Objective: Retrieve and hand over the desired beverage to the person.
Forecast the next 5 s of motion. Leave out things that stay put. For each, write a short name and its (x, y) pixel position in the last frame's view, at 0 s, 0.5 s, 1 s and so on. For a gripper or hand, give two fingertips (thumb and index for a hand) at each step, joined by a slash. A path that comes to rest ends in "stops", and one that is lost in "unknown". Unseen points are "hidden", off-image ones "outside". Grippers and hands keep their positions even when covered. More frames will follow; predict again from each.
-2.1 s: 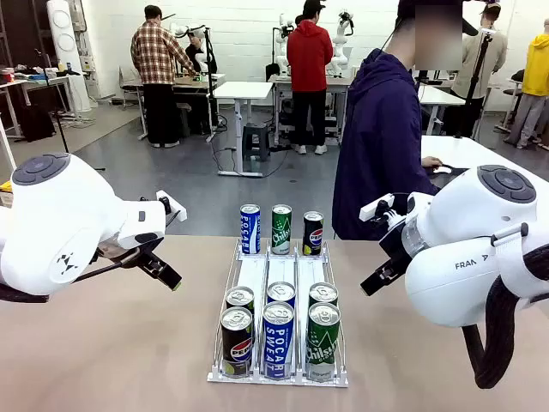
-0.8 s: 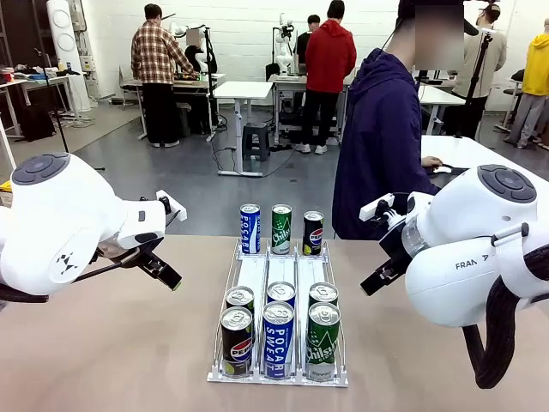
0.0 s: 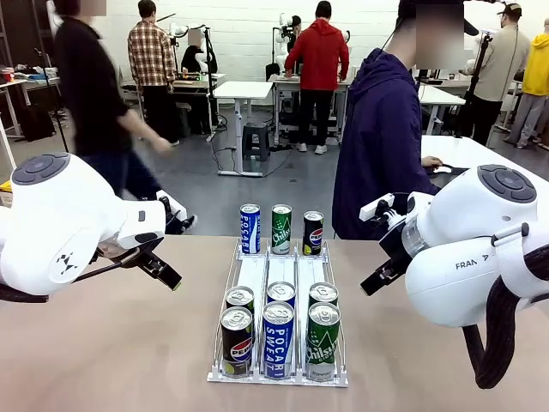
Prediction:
black serving tray: (459, 185) hidden (464, 186) (458, 182) (448, 176) (438, 173) (421, 175) (378, 174) (319, 167) (284, 167) (283, 170)
hand on the left: outside outside (498, 203)/(492, 209) (490, 198)/(482, 204) (475, 190)/(466, 195) (446, 187)/(438, 184) (401, 185)/(391, 188) (338, 175)/(329, 180) (269, 161)/(263, 167) (231, 159)/(239, 154) (223, 154)/(225, 162)
hand on the right: (434, 165)/(443, 164) outside outside outside (427, 149)/(423, 156) (438, 152)/(434, 159) (439, 156)/(434, 164) (413, 159)/(408, 169) (378, 161)/(372, 173) (348, 159)/(346, 172) (353, 160)/(349, 175)
robot's left gripper: (177, 286)/(150, 267) (173, 257)/(147, 236) (149, 174)/(120, 152) (150, 176)/(121, 154) (93, 134)/(83, 132) (15, 123)/(2, 134) stops
robot's right gripper: (394, 273)/(365, 292) (415, 236)/(383, 256) (460, 151)/(420, 175) (461, 152)/(422, 175) (521, 151)/(496, 156) outside stops

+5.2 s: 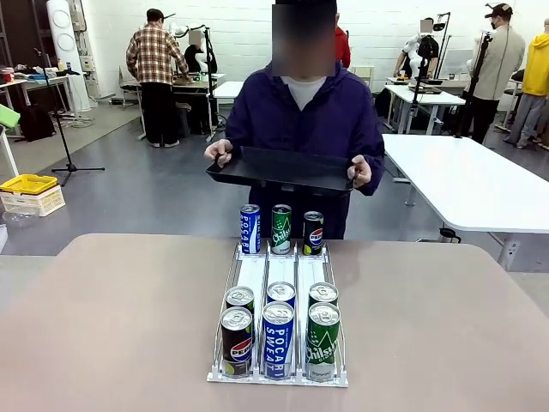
black serving tray: (283, 171) (275, 172) (271, 175) (274, 175) (281, 172) (286, 172) (288, 178) (289, 185) stops
blue Pocari Sweat can: (250, 229) (250, 229) (250, 229) (250, 229) (250, 229) (250, 229) (250, 229) (250, 229) (250, 195) (250, 161) (253, 174)
hand on the left: (220, 153)/(220, 165) (208, 157)/(207, 169) (203, 163)/(202, 174) (207, 163)/(207, 174) (217, 158)/(217, 170) (229, 165)/(226, 175) (246, 188)/(233, 197) (262, 211)/(239, 219) (261, 176)/(238, 182) (261, 140)/(237, 146) (263, 154)/(240, 161)
hand on the right: (354, 161)/(350, 177) (343, 158)/(341, 175) (336, 160)/(336, 179) (340, 162)/(340, 180) (344, 163)/(344, 178) (344, 167)/(346, 180) (343, 172)/(345, 185) stops

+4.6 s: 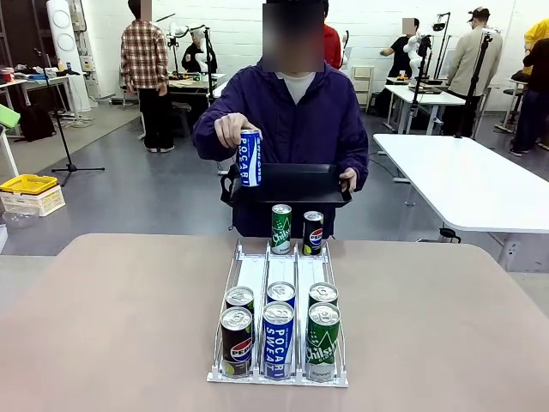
black serving tray: (288, 185) (289, 184) (291, 185) (293, 185) (290, 185) (277, 186) (276, 189) (281, 184) (286, 182) (290, 180) (291, 179)
blue Pocari Sweat can: (250, 158) (253, 178) (252, 223) (252, 229) stops
hand on the left: (262, 137)/(238, 143) (263, 159)/(240, 166) (262, 204)/(241, 211) (256, 204)/(238, 212) (226, 176)/(223, 193) (215, 179)/(214, 189) (213, 182)/(212, 192) (216, 178)/(215, 188) outside outside outside
robot's left gripper: (16, 125)/(3, 135) (17, 125)/(3, 135) (17, 125)/(3, 135) (17, 125)/(3, 135) (17, 125)/(3, 135) (17, 125)/(3, 135) outside (98, 200)/(68, 183) (219, 223)/(171, 217) (255, 218)/(204, 216) (250, 217)/(199, 216)

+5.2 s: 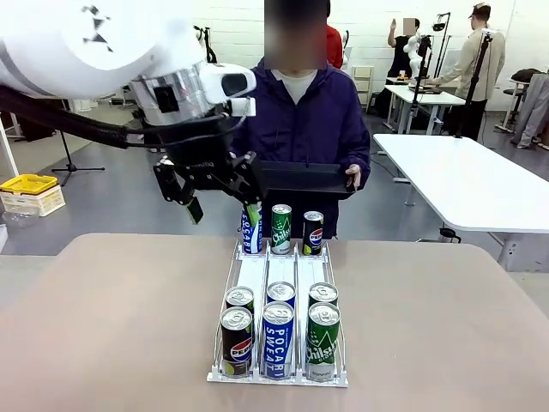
robot's left gripper: (256, 227)/(205, 224) (306, 289)/(251, 278) (308, 307)/(255, 296) (301, 313)/(248, 306) (296, 314)/(244, 306) (295, 314)/(244, 307) (297, 316)/(245, 310) (298, 321)/(246, 317) (299, 323)/(253, 321) (293, 322)/(260, 320) (292, 321)/(261, 320)

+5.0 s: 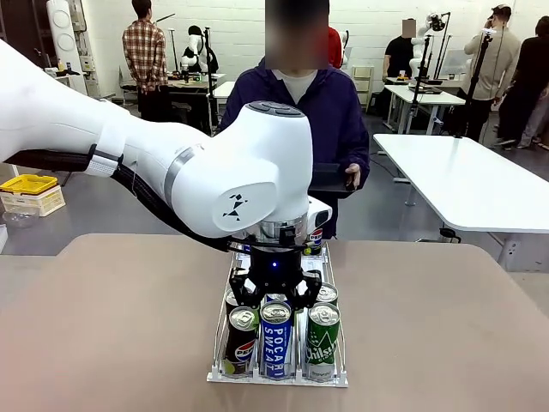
black serving tray: (291, 179) (291, 177) (295, 171) (292, 169) (282, 188) (277, 206) (276, 214) (276, 217) (277, 216) stops
blue Pocari Sweat can: (276, 340) (264, 296) (254, 232) (254, 209) (255, 209) (255, 209) (255, 209) (247, 200) (231, 187) (219, 184) (225, 194)
blue Pocari Sweat can: (280, 318) (279, 331) (278, 340) stops
hand on the left: outside (227, 161)/(223, 170) (235, 156)/(230, 164) (227, 155)/(229, 164) (208, 168)/(209, 185) (196, 180)/(194, 206) (190, 186)/(188, 217) (189, 188)/(187, 220) (191, 187)/(188, 219) (194, 185)/(191, 215) (196, 185)/(193, 214)
hand on the right: (346, 171)/(348, 184) (348, 168)/(350, 181) (354, 159)/(355, 176) (358, 154)/(358, 173) (362, 164)/(360, 194) (362, 177)/(363, 213) (360, 184)/(362, 221) (359, 185)/(362, 224) (361, 186)/(365, 225) stops
robot's left gripper: (292, 321)/(261, 320) (288, 292)/(254, 284) (275, 203)/(236, 197) (274, 182)/(235, 177) (275, 185)/(236, 180) (275, 185)/(236, 180) (275, 185)/(236, 180) (275, 184)/(237, 180) (243, 161)/(212, 161) (231, 161)/(203, 163) (238, 175)/(211, 175)

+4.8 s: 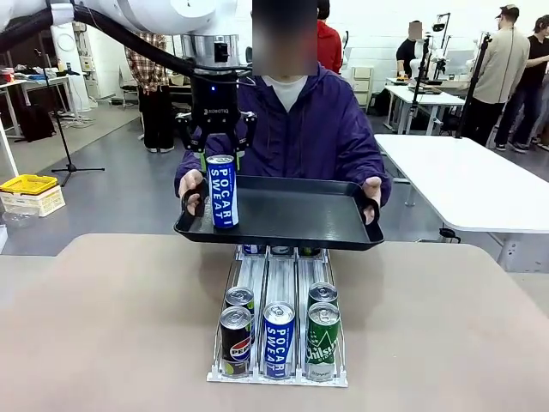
black serving tray: (279, 213) (282, 214) (283, 211) (285, 204) (287, 192) (289, 180) (291, 168) (284, 178) stops
blue Pocari Sweat can: (223, 191) (227, 197) (229, 193) (232, 185) (238, 175) (244, 164) (250, 154) (247, 164) stops
hand on the left: (195, 184)/(192, 213) (197, 186)/(195, 214) (200, 183)/(198, 209) (202, 179)/(200, 204) outside outside outside (220, 165)/(218, 180) (222, 167)/(219, 180) stops
hand on the right: (366, 184)/(368, 221) (362, 185)/(370, 224) (361, 183)/(371, 221) (362, 177)/(370, 213) (357, 172)/(365, 203) (352, 167)/(360, 192) (347, 161)/(355, 181) (341, 173)/(347, 192) (342, 174)/(348, 191) (343, 175)/(349, 190) (349, 165)/(358, 172)
robot's left gripper: (236, 170)/(208, 171) (244, 175)/(210, 175) (248, 173)/(205, 173) (250, 170)/(204, 169) (239, 161)/(187, 157) (224, 185)/(168, 179) (227, 184)/(172, 178) (228, 184)/(173, 177) (195, 160)/(149, 160) (195, 160)/(149, 160) (177, 154)/(138, 155)

